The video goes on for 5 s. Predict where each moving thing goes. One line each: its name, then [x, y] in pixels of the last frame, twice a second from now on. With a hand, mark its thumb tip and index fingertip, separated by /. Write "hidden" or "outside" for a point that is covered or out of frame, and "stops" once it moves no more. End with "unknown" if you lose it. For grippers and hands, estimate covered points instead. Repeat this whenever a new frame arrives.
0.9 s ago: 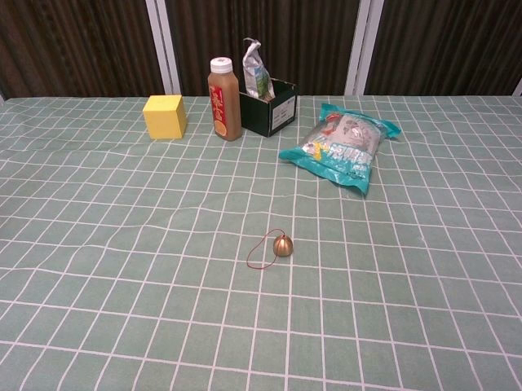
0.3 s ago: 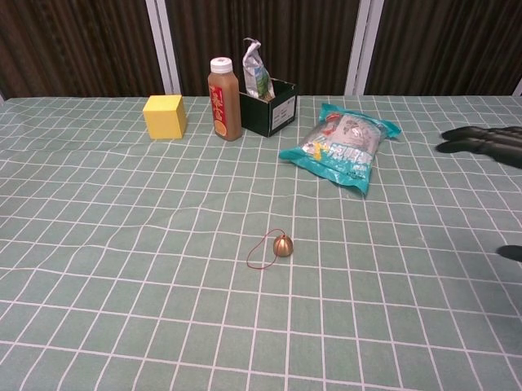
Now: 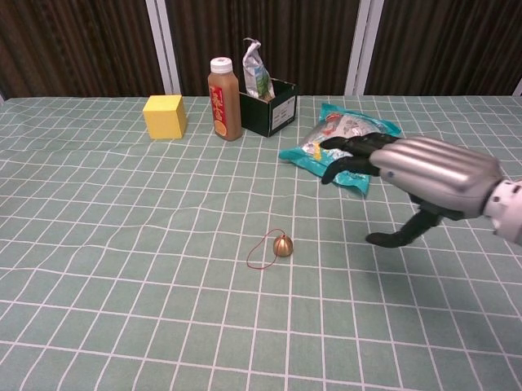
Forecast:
small brass bell with red string loop: [282, 246] [282, 246] [282, 246] [282, 246] [282, 247] [281, 245] [264, 237] [304, 230] [315, 241] [315, 254] [316, 258]
five-fingered robot hand: [367, 238]/[324, 182] [305, 243]/[288, 222] [292, 244]/[281, 231] [282, 241]/[276, 233] [284, 240]/[280, 235] [283, 238]/[281, 233] [269, 229]/[266, 223] [308, 221]/[304, 215] [317, 232]/[313, 227] [314, 246]/[309, 241] [336, 231]/[310, 191]

